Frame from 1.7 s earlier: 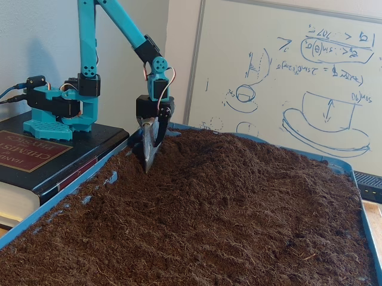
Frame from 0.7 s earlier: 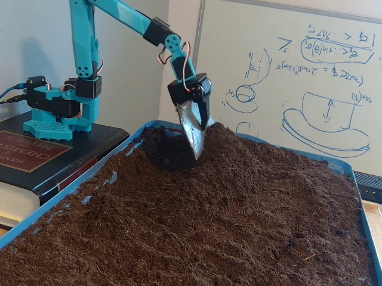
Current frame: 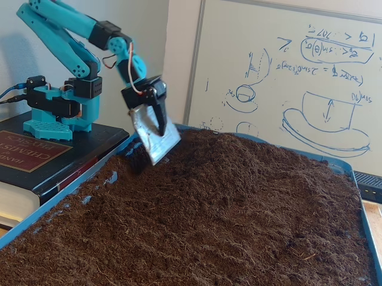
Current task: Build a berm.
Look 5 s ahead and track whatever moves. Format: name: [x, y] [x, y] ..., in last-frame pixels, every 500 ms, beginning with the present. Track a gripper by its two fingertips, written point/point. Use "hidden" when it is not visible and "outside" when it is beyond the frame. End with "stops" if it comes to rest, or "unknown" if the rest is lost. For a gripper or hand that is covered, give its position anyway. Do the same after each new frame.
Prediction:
silver scoop blade: [155, 133] [142, 145] [130, 158] [118, 170] [139, 172] [151, 176] [172, 174] [188, 165] [202, 129] [164, 141] [113, 166]
black robot gripper: [162, 135]/[155, 136] [149, 150]/[142, 150] [136, 165]/[129, 163] [124, 179]/[116, 177] [144, 185]/[137, 182] [157, 190]/[150, 186] [182, 188]/[172, 185] [200, 180]/[189, 175] [213, 140]/[205, 139] [173, 148]/[166, 148] [119, 172]/[112, 170]

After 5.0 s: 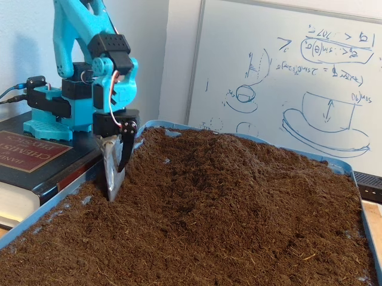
silver scoop blade: [113, 166] [125, 174] [156, 164] [193, 150] [241, 142] [282, 146] [275, 185] [255, 179] [243, 165] [266, 133] [279, 153]
black robot gripper: [119, 172]/[112, 170] [130, 183]/[123, 180] [163, 172]/[155, 170] [200, 155]/[193, 154] [249, 144]/[242, 146] [290, 147]/[283, 150] [283, 188]/[275, 190] [262, 184]/[255, 184] [250, 172]/[243, 171] [272, 133]/[266, 136] [285, 153]/[278, 156]

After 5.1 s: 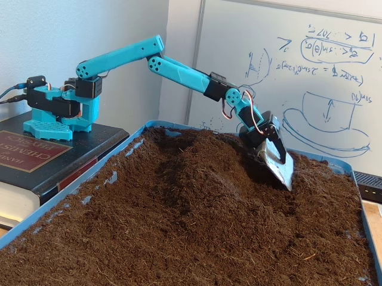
silver scoop blade: [278, 163] [258, 163] [242, 161] [227, 146] [271, 86] [271, 221] [255, 215] [239, 209] [223, 203] [199, 165] [176, 128]
black robot gripper: [284, 164]/[276, 166] [265, 166]/[258, 167] [249, 165]/[242, 165] [233, 150]/[226, 150] [279, 88]/[272, 90] [280, 224]/[272, 226] [264, 219]/[255, 220] [247, 214]/[239, 214] [231, 209]/[223, 208] [206, 172]/[199, 171] [181, 135]/[174, 133]

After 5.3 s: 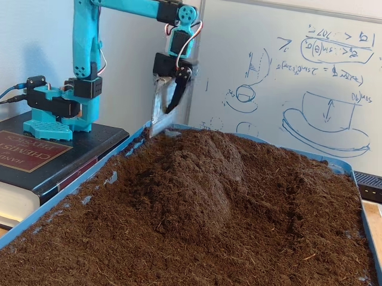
silver scoop blade: [162, 106] [153, 124] [143, 142] [153, 151] [166, 147] [149, 138] [125, 141] [118, 167] [118, 182] [129, 183] [146, 176]
black robot gripper: [166, 113]/[159, 111] [157, 131]/[150, 129] [148, 148]/[141, 147] [161, 159]/[152, 157] [174, 155]/[165, 153] [155, 145]/[147, 143] [131, 147]/[123, 145] [129, 174]/[117, 172] [131, 192]/[118, 189] [141, 195]/[129, 191] [158, 189]/[146, 186]

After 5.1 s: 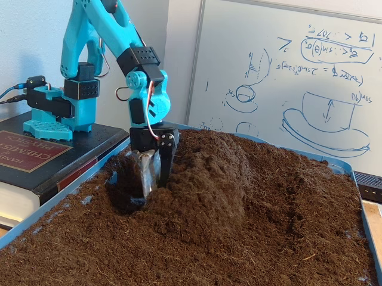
silver scoop blade: [149, 175] [157, 155] [155, 114] [224, 114] [242, 142] [260, 169] [260, 188] [244, 182] [227, 144] [231, 163] [242, 199]
black robot gripper: [162, 187]/[150, 184] [171, 166]/[159, 164] [165, 122]/[158, 122] [235, 122]/[227, 122] [251, 147]/[244, 148] [268, 172]/[260, 173] [268, 190]/[260, 191] [252, 185]/[244, 185] [233, 147]/[226, 147] [239, 168]/[231, 166] [250, 206]/[243, 202]

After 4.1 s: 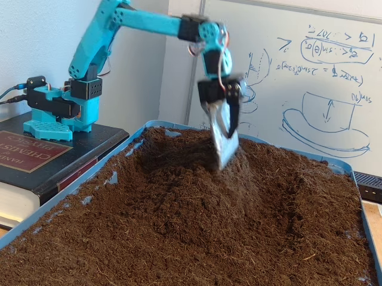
silver scoop blade: [223, 135] [233, 170] [244, 206] [248, 232] [235, 222] [228, 219] [220, 202] [230, 173] [246, 157] [263, 189] [246, 180]
black robot gripper: [229, 138]/[222, 138] [241, 176]/[234, 174] [253, 213]/[245, 210] [258, 241]/[251, 236] [244, 229]/[237, 225] [237, 225]/[230, 221] [227, 208]/[220, 205] [236, 179]/[229, 177] [253, 161]/[246, 161] [271, 191]/[263, 191] [253, 183]/[245, 182]

